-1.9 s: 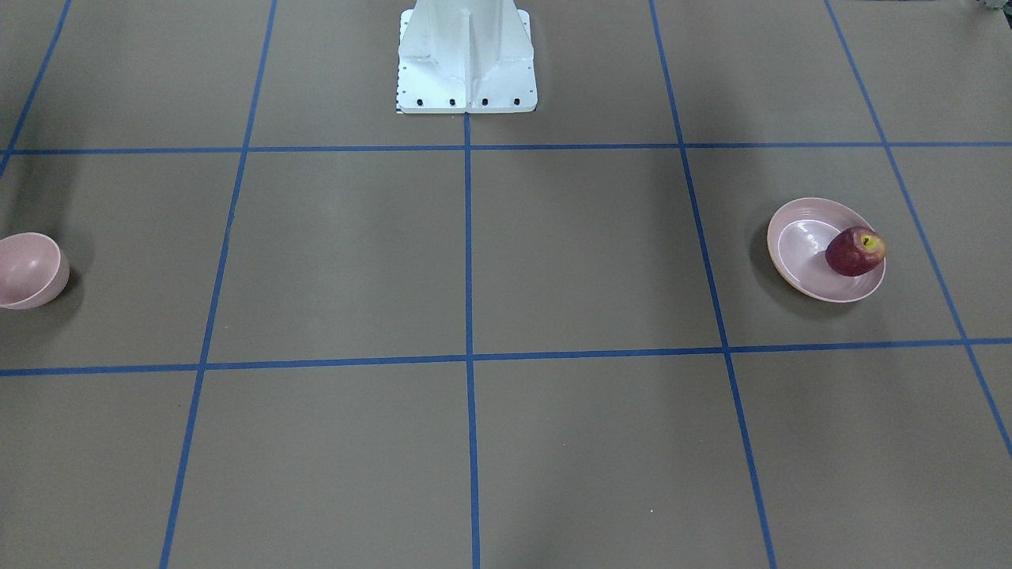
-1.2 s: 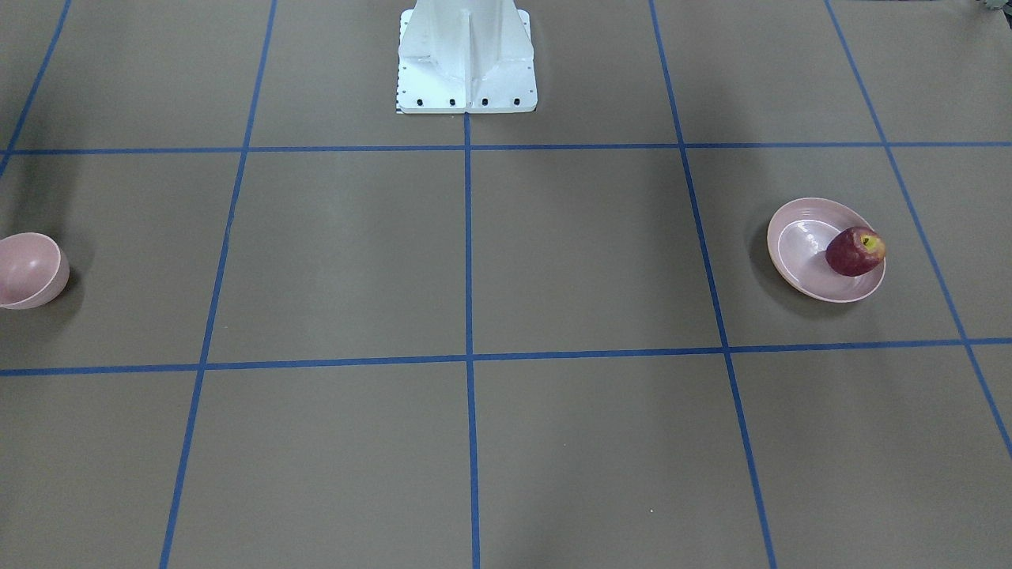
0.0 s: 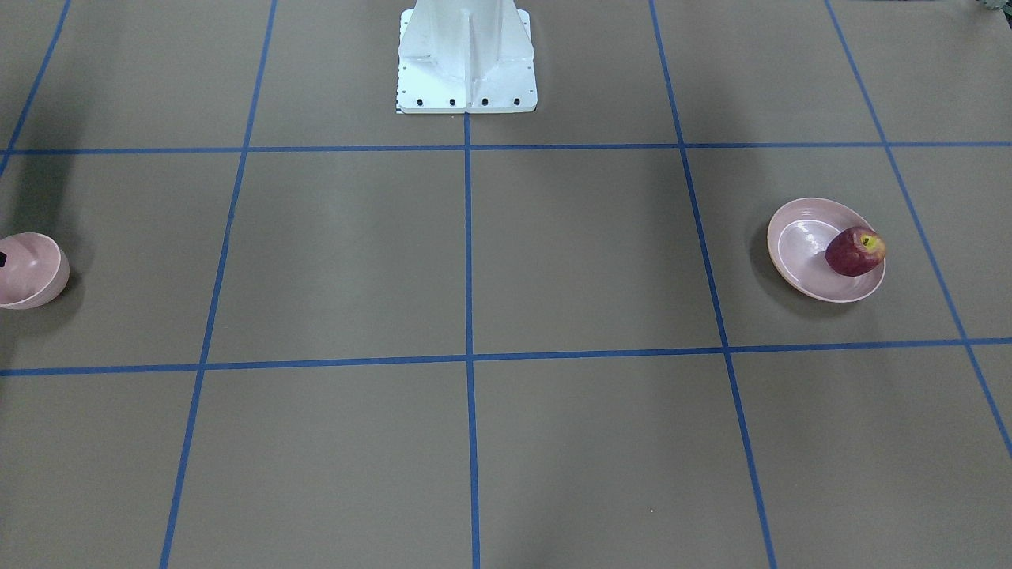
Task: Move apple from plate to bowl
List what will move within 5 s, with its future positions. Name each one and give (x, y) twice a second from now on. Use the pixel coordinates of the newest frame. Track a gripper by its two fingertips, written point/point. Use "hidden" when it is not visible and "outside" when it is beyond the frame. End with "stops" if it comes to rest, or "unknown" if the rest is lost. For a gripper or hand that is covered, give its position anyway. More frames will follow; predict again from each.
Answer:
pink bowl: (28, 270) (40, 268) (52, 266) (170, 260) (308, 254) (429, 248) (451, 248) (468, 249) stops
robot's right gripper: outside outside outside (110, 285)/(108, 286) (306, 268)/(304, 268) (395, 247)/(392, 247) (422, 244)/(420, 244) (432, 249)/(430, 249) (444, 253)/(426, 253) (426, 261)/(365, 260) (227, 328)/(151, 335)

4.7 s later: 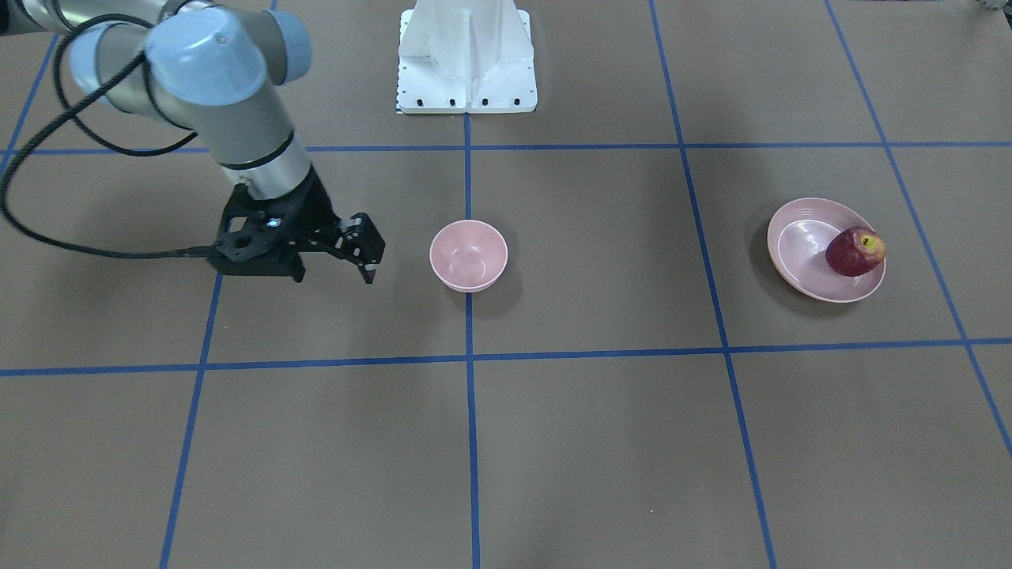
red apple: (854, 251) (854, 251) (854, 251) (854, 251) (853, 251) (852, 251) (846, 247) (841, 244) (783, 244) (663, 250) (543, 255)
robot's left gripper: outside outside outside/(960, 204) (939, 233)/(884, 226) (895, 260)/(845, 255) (873, 262)/(825, 256) (861, 259)/(813, 253) (852, 259)/(811, 251) (835, 254)/(791, 245) (724, 260)/(672, 257) (559, 259)/(508, 263)
robot's right gripper: (362, 286)/(295, 288) (111, 348)/(29, 361) outside outside outside outside outside outside outside outside outside

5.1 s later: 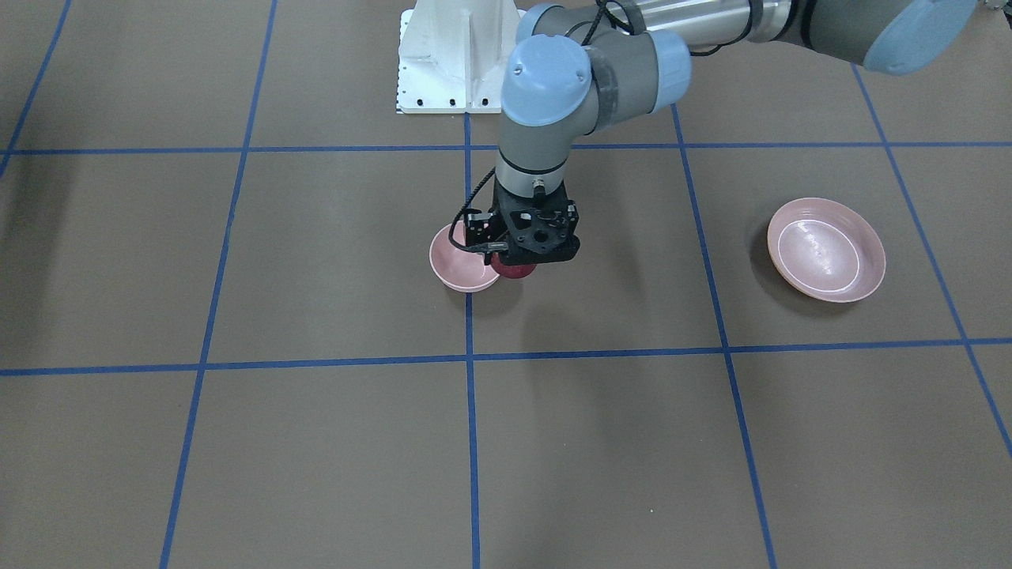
red apple: (514, 256) (486, 251) (474, 251) (471, 252) stops
robot's left gripper: (535, 261)/(484, 265) (498, 257)/(449, 262) (495, 254)/(447, 258) (487, 262)/(440, 265) (489, 267)/(435, 270) (505, 255)/(448, 255) (640, 251)/(578, 242) (864, 262)/(798, 244) outside/(993, 191) outside outside

